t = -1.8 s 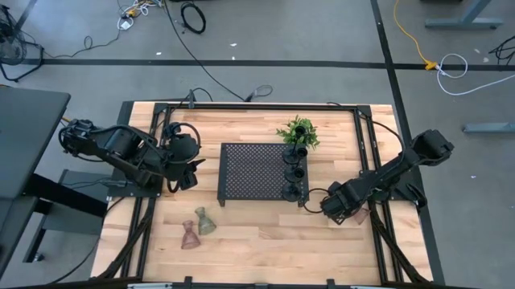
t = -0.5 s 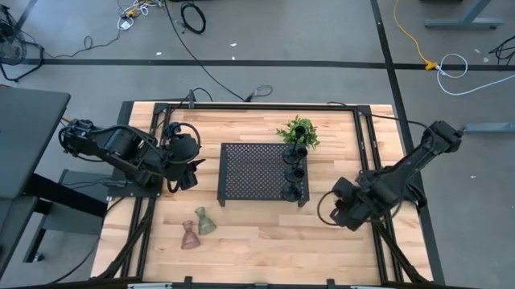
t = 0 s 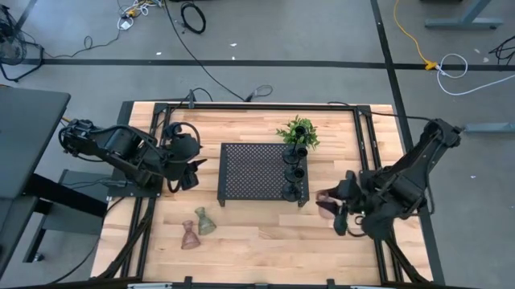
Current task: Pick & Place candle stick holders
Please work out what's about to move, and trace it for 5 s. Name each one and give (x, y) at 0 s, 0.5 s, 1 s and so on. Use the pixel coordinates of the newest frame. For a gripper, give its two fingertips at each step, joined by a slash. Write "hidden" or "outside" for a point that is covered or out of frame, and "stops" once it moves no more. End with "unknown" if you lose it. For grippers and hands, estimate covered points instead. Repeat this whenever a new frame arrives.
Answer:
pink glass candle holder: (326, 204) (315, 201) (293, 189) (280, 181) (278, 182) (278, 182) (278, 182) (278, 186) (278, 190) (272, 199) (259, 189)
robot's left gripper: (202, 148)/(206, 160) (220, 156)/(222, 170) (254, 167)/(253, 183) (269, 171)/(268, 186) (271, 175)/(268, 190) (280, 178)/(277, 199) (287, 175)/(284, 200) (290, 186)/(285, 206) (289, 190)/(283, 209) (282, 200)/(279, 209) (269, 183)/(268, 192)
robot's right gripper: (316, 201)/(318, 194) (311, 199)/(312, 190) (296, 179)/(296, 169) (271, 181)/(272, 172) (271, 177)/(272, 168) (268, 179)/(269, 169) (267, 178)/(268, 168) (267, 185)/(267, 175) (267, 186)/(267, 176) (275, 184)/(274, 165) (293, 195)/(291, 181)

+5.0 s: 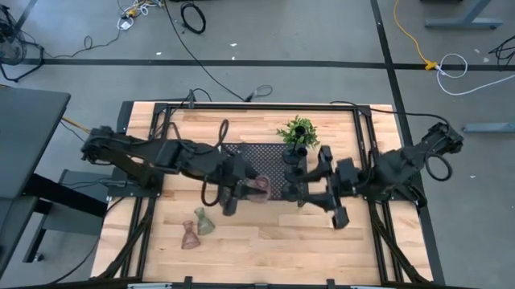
pink glass candle holder: (259, 189) (237, 164) (231, 154) stops
robot's left gripper: (269, 183)/(268, 192) (245, 154)/(245, 163) (235, 147)/(237, 154) (232, 145)/(234, 150) (232, 144)/(234, 150) (234, 143)/(236, 149) (232, 141)/(238, 153) (234, 140)/(238, 150) (233, 137)/(238, 149) (233, 136)/(238, 152) (224, 156)/(221, 173)
robot's right gripper: (293, 195)/(291, 181) (313, 248)/(309, 236) (315, 264)/(311, 253) stops

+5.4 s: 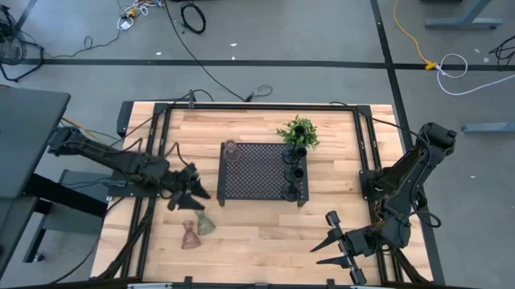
pink glass candle holder: (190, 236) (190, 236) (190, 236) (190, 236) (186, 237) (178, 237) (174, 237) (170, 239) (168, 239) (182, 215) (195, 192)
robot's left gripper: (211, 199)/(205, 209) (198, 212)/(196, 223) (175, 229)/(184, 234) (177, 225)/(193, 222) (178, 240)/(195, 238) (173, 238)/(190, 238) (167, 239)/(184, 240) (168, 235)/(174, 236) (169, 234)/(175, 235) (185, 208)/(190, 211) (204, 178)/(208, 184)
robot's right gripper: (315, 264)/(311, 253) (315, 263)/(311, 253) (309, 251)/(306, 240) (309, 249)/(307, 239) (309, 251)/(306, 240) (310, 256)/(307, 246) (310, 256)/(307, 246) stops

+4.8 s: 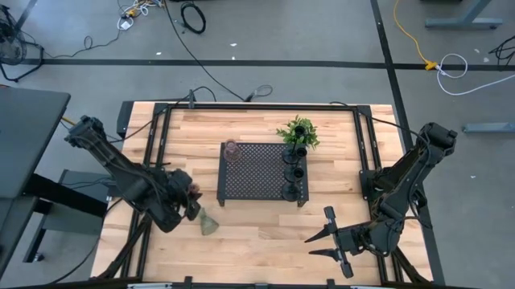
pink glass candle holder: (191, 196) (200, 186) (210, 176) (218, 172) (225, 171) (232, 170) stops
robot's left gripper: (197, 189)/(201, 194) (207, 167)/(212, 173) (214, 162)/(219, 167) (228, 158)/(233, 164) (238, 157)/(242, 162) (238, 160)/(242, 166) (237, 158)/(244, 168) (237, 159)/(243, 168) (233, 158)/(241, 169) (227, 157)/(236, 172) (217, 175)/(221, 191)

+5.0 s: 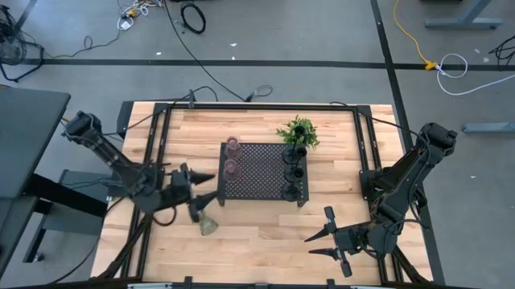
green glass candle holder: (206, 222) (206, 222) (206, 222) (206, 222) (210, 222) (216, 221) (220, 220) (223, 219) (223, 220) (221, 225) (219, 230)
robot's left gripper: (217, 175)/(221, 191) (212, 211)/(211, 224) (206, 216)/(205, 227) (186, 211)/(189, 219) (193, 216)/(201, 216) (201, 222)/(210, 220) (204, 223)/(213, 220) (210, 233)/(219, 230) (218, 213)/(225, 211) (222, 216)/(230, 213) (218, 223)/(228, 221)
robot's right gripper: (307, 252)/(305, 242) (307, 252)/(305, 242) (307, 251)/(305, 241) (301, 234)/(301, 224) (300, 232)/(300, 223) (301, 236)/(301, 226) (303, 242)/(302, 232) stops

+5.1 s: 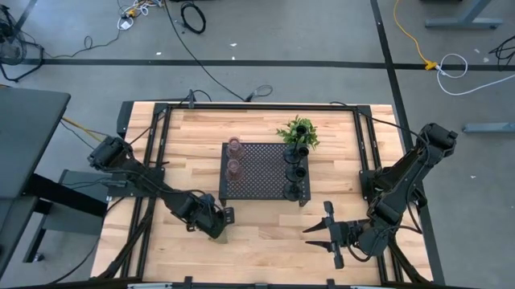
green glass candle holder: (218, 231) (205, 237) (195, 240) (195, 236) (207, 228) (222, 221) (232, 213) (246, 209) (250, 206) (240, 196) (236, 191)
robot's left gripper: (216, 225)/(226, 223) (199, 232)/(209, 232) (191, 234)/(198, 235) (193, 230)/(199, 232) (207, 220)/(213, 224) (229, 210)/(233, 218) (239, 202)/(242, 211) (252, 196)/(254, 205) (262, 199)/(263, 208) (249, 189)/(251, 198) (243, 182)/(246, 190)

